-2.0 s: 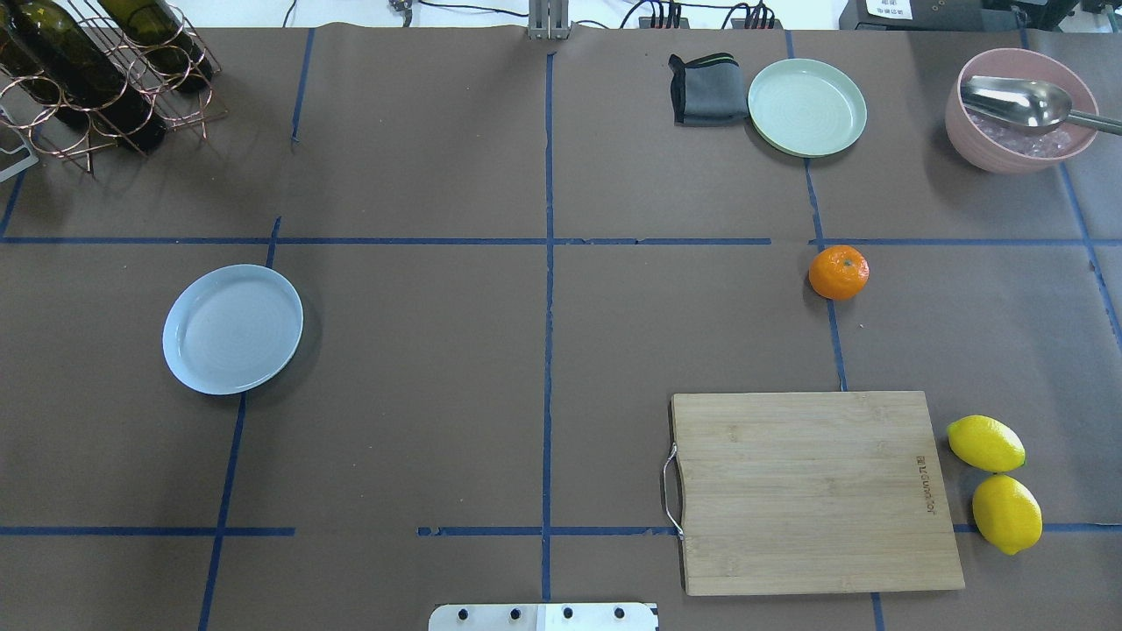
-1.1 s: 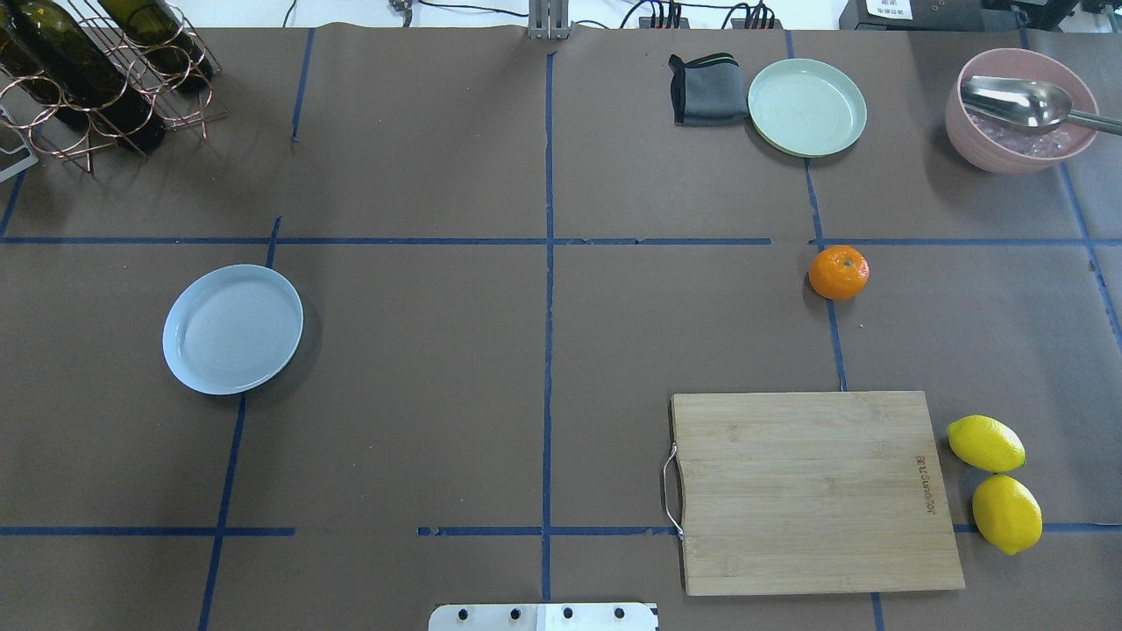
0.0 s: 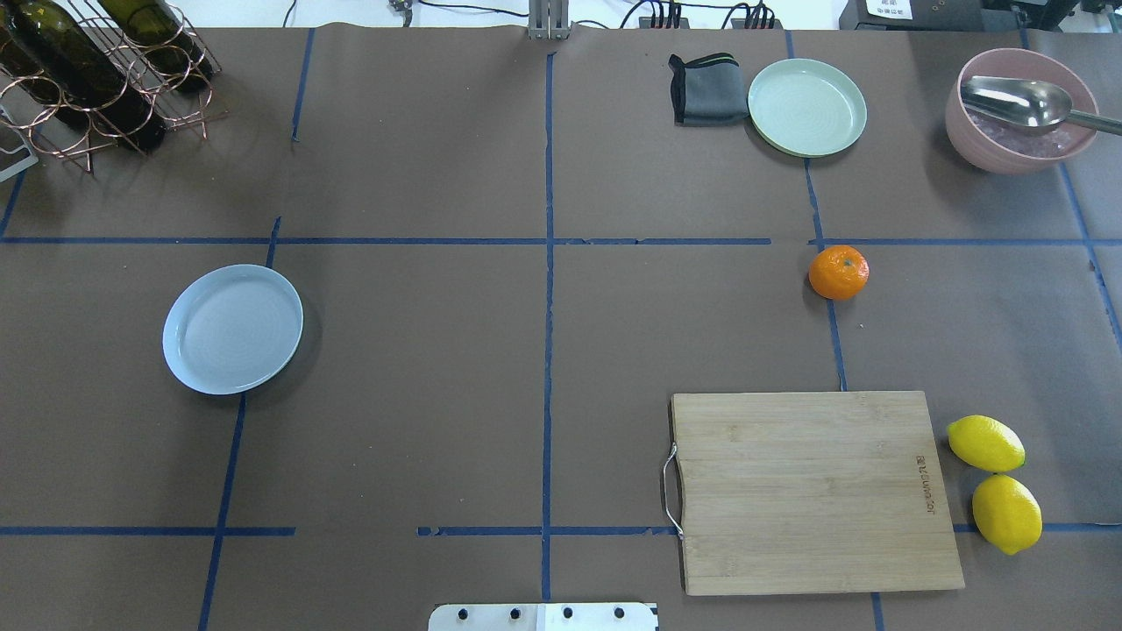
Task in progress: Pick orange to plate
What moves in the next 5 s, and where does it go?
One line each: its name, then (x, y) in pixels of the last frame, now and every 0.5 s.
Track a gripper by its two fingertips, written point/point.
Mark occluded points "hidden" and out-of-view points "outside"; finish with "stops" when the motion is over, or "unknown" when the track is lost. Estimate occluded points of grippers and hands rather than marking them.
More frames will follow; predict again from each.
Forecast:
light blue plate: (233, 330) (233, 330) (233, 330) (233, 330) (240, 328) (262, 321) (363, 289) (477, 264) (538, 302) (559, 315) (559, 315)
robot's left gripper: outside (1, 211)/(61, 228) (110, 284)/(168, 286) (138, 316)/(189, 317) (156, 324)/(184, 325) (184, 317)/(186, 317) (274, 272)/(275, 272) (430, 268)/(431, 268) (492, 318)/(494, 318) (481, 314)/(509, 313) (345, 247)/(406, 258)

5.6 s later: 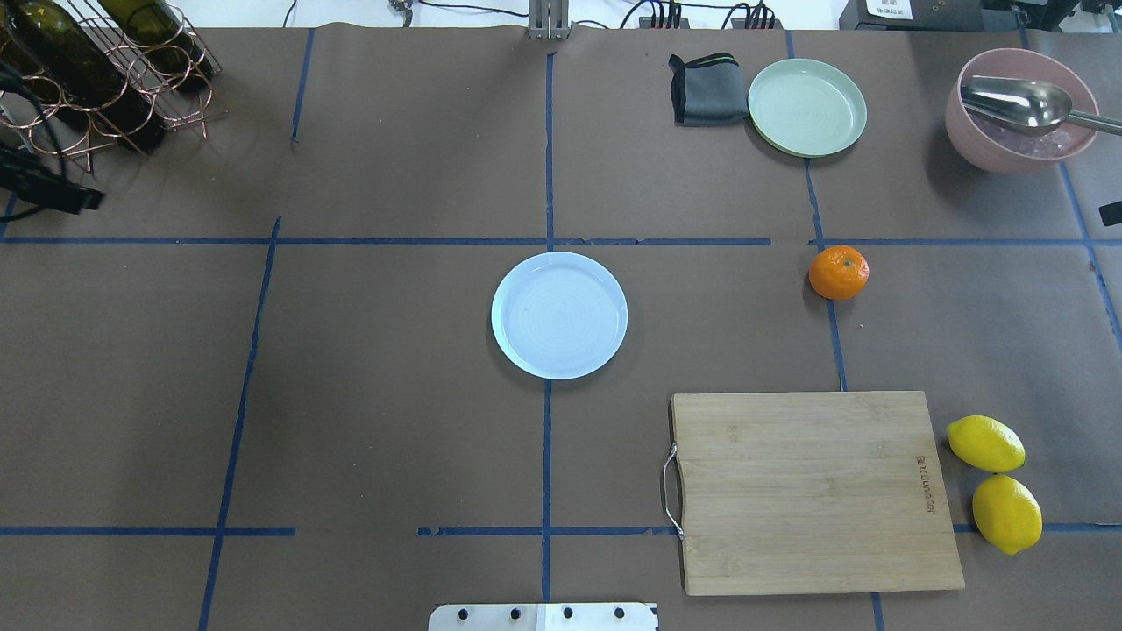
orange: (838, 272) (838, 272) (838, 272) (838, 272) (838, 272) (837, 272) (814, 268) (747, 269) (649, 280) (554, 291) (558, 293)
robot's left gripper: (0, 162)/(62, 199) outside outside stops
robot's right gripper: (1088, 216)/outside (957, 203)/(1013, 182) (867, 239)/(927, 218) (817, 260)/(872, 241) (813, 269)/(867, 250) (805, 280)/(857, 261) (767, 264)/(811, 251) (613, 251)/(663, 247) (522, 279)/(573, 279) (532, 289)/(581, 288) (520, 288)/(584, 287)

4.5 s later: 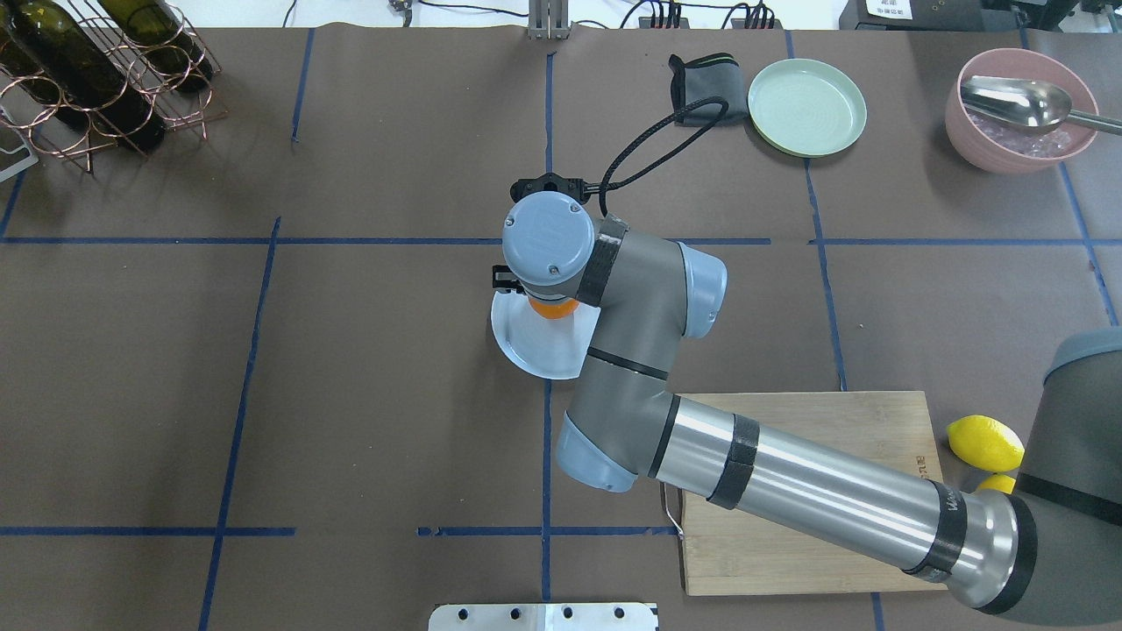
robot's right gripper: (532, 289)/(581, 288) (521, 288)/(584, 287) (567, 224)/(636, 219) (810, 140)/(874, 120) (1054, 147)/(1115, 123) outside outside stops

